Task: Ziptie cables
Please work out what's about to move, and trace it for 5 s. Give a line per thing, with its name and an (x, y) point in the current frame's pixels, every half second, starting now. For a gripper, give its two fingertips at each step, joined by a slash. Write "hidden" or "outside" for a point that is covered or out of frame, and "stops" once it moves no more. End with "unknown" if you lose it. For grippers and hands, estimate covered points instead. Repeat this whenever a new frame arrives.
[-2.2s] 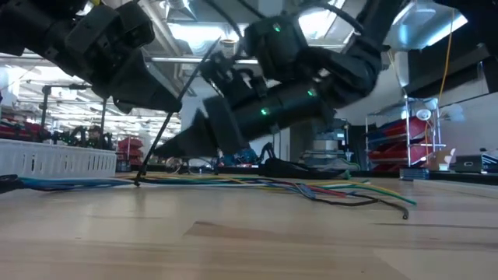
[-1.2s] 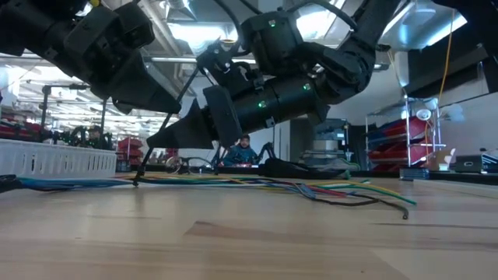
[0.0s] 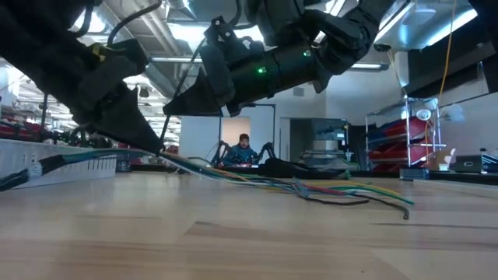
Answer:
multicolored cable bundle: (204, 170) (207, 167) (211, 165) (214, 165) (225, 163) (243, 158) (233, 155) stops
black zip tie: (177, 93) (178, 93) (179, 93) (178, 93) (186, 87) (202, 73) (197, 67) (195, 66) (193, 64) (194, 64) (202, 67)
robot's left gripper: (158, 149)/(161, 148) (150, 155)/(153, 156) (158, 147)/(162, 148) (170, 141)/(172, 143) (165, 142)/(165, 142) (145, 149)/(145, 149) (178, 91)/(179, 91) (184, 108)/(184, 111) (190, 108)/(190, 108) (192, 102)/(192, 102) (201, 97)/(201, 97)
robot's right gripper: (166, 112)/(166, 112) (165, 111)/(165, 111) (164, 111)/(164, 111) (164, 110)/(164, 110) (179, 100)/(180, 100) (194, 90)/(194, 90) (188, 85)/(188, 85) (181, 76)/(181, 76) (179, 74)/(179, 74) (248, 90)/(250, 90) (187, 101)/(194, 105)

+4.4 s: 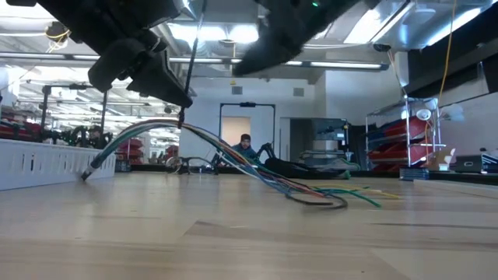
multicolored cable bundle: (233, 154) (232, 154) (232, 155) (232, 157) (232, 161) (233, 167) (236, 177) (235, 180) stops
black zip tie: (192, 63) (200, 66) (207, 68) (208, 69) (208, 73) (204, 83) (196, 102) (188, 111) (186, 113) (187, 114) (188, 116)
robot's left gripper: (191, 103)/(191, 103) (200, 96)/(200, 96) (204, 100)/(204, 100) (208, 94)/(208, 94) (208, 96)/(208, 96) (209, 96)/(209, 96) (208, 84)/(208, 84) (185, 54)/(185, 54) (165, 23)/(168, 19) (151, 112)/(154, 106) (185, 143)/(190, 138)
robot's right gripper: (235, 78)/(237, 79) (198, 108)/(204, 110) (188, 109)/(195, 111) (189, 115)/(192, 115) (189, 121)/(196, 123) (186, 125)/(196, 128) (185, 143)/(186, 143) (181, 165)/(181, 165) stops

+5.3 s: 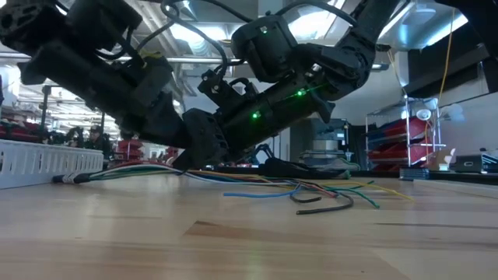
multicolored cable bundle: (231, 180) (233, 180) (233, 180) (232, 181) (231, 181) (231, 181) (231, 181) (231, 181) (231, 181) (253, 181) (311, 145)
black zip tie: (188, 119) (173, 127) (168, 128) (170, 123) (181, 153) (185, 165) (185, 165) (185, 165) (185, 165) (207, 165) (241, 105)
white slotted cable duct: (45, 163) (45, 163) (45, 163) (45, 163) (45, 163) (45, 163) (45, 163) (48, 163) (51, 162) (68, 161) (106, 160)
robot's left gripper: (191, 146)/(197, 143) (192, 144)/(192, 144) (163, 96)/(163, 96) (157, 73)/(157, 74) (124, 69)/(122, 65) (128, 125)/(126, 120) (88, 117)/(93, 109) (68, 159)/(80, 157) (69, 176)/(79, 176) (82, 174)/(87, 173) (108, 165)/(108, 165)
robot's right gripper: (177, 165)/(177, 165) (178, 166)/(178, 166) (186, 179)/(186, 179) (184, 150)/(195, 150) (238, 103)/(238, 105) (216, 176)/(217, 170) (241, 177)/(239, 171) (237, 179)/(236, 173) (186, 185)/(188, 178) (191, 194)/(191, 193) (267, 116)/(267, 116)

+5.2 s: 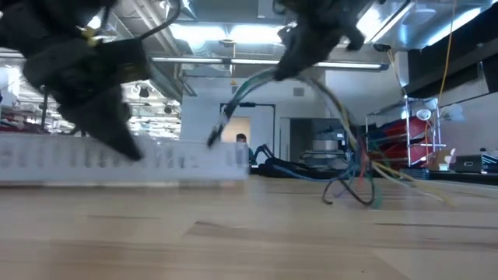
multicolored cable bundle: (335, 128) (333, 121) (308, 118) (281, 116) (255, 113) (201, 122) (188, 141) (190, 164) (194, 169) (197, 172) (204, 174)
black zip tie: (253, 78) (235, 65) (212, 66) (190, 67) (167, 68) (105, 79) (77, 109) (63, 145) hidden hidden hidden
white slotted cable duct: (121, 159) (137, 167) stops
robot's left gripper: (142, 159)/(142, 159) (171, 149)/(166, 143) (163, 96)/(161, 86) (170, 107)/(167, 103) (100, 90)/(99, 90) outside outside outside outside (58, 90)/(52, 87) (119, 115)/(119, 118)
robot's right gripper: (276, 80)/(276, 80) (278, 66)/(278, 66) (246, 71)/(246, 71) (235, 62)/(235, 62) (208, 68)/(208, 68) (125, 79)/(125, 80) (83, 110)/(83, 110) (80, 139)/(81, 140) (73, 134)/(89, 137) (122, 108)/(128, 110) (165, 155)/(168, 154)

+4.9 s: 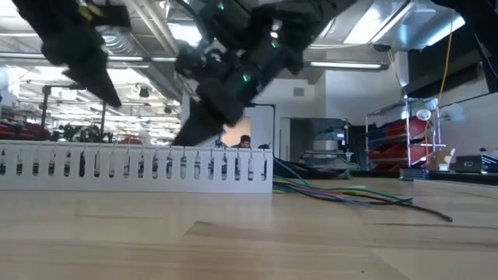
multicolored cable bundle: (198, 173) (241, 184) (241, 184) (241, 184) (240, 184) (240, 184) (268, 184) (288, 184) stops
white slotted cable duct: (133, 167) (138, 170) (138, 170) (138, 170) (138, 170) (137, 170) (171, 170) (198, 172) (199, 172) stops
robot's left gripper: (120, 106)/(121, 108) (96, 136)/(89, 135) (44, 136)/(31, 130) outside outside outside (62, 160)/(44, 157) (89, 177)/(68, 173) (91, 176)/(71, 173) (92, 172)/(72, 168) (40, 93)/(9, 65)
robot's right gripper: (168, 151)/(171, 150) (167, 150)/(169, 149) (168, 141)/(170, 141) (169, 143)/(171, 142) (167, 139)/(169, 139) (83, 77)/(93, 86) (145, 153)/(145, 153) (110, 96)/(110, 96) (108, 125)/(108, 125) (96, 161)/(96, 161) (97, 167)/(97, 167)

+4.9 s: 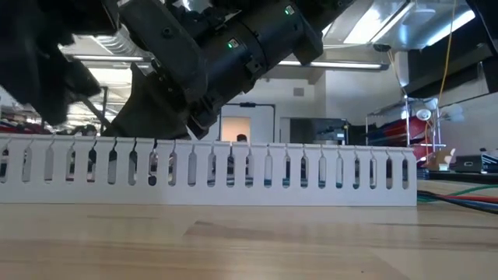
multicolored cable bundle: (292, 184) (292, 184) (292, 184) (292, 184) (296, 183) (296, 183) (296, 183) (296, 183) (283, 181) (276, 180) (275, 180)
black zip tie: (105, 121) (112, 115) (118, 108) (124, 101) (141, 97) (141, 98) (140, 97) (137, 98) (134, 95) (132, 95) (123, 91)
white slotted cable duct: (202, 173) (203, 173) (203, 173) (203, 173) (205, 172) (205, 172) (205, 172) (204, 172) (190, 170) (182, 170) (182, 170)
robot's left gripper: (55, 120)/(28, 102) (89, 23)/outside outside (101, 104)/(80, 89) (15, 165)/outside (10, 160)/outside (15, 159)/outside stops
robot's right gripper: (97, 166)/(97, 166) (98, 169)/(98, 169) (99, 170)/(99, 170) (100, 172)/(100, 172) (137, 156)/(137, 156) (180, 112)/(180, 112) (162, 112)/(162, 112) (160, 117)/(160, 117) (135, 157)/(135, 157) (169, 130)/(169, 130) (166, 130)/(166, 130)

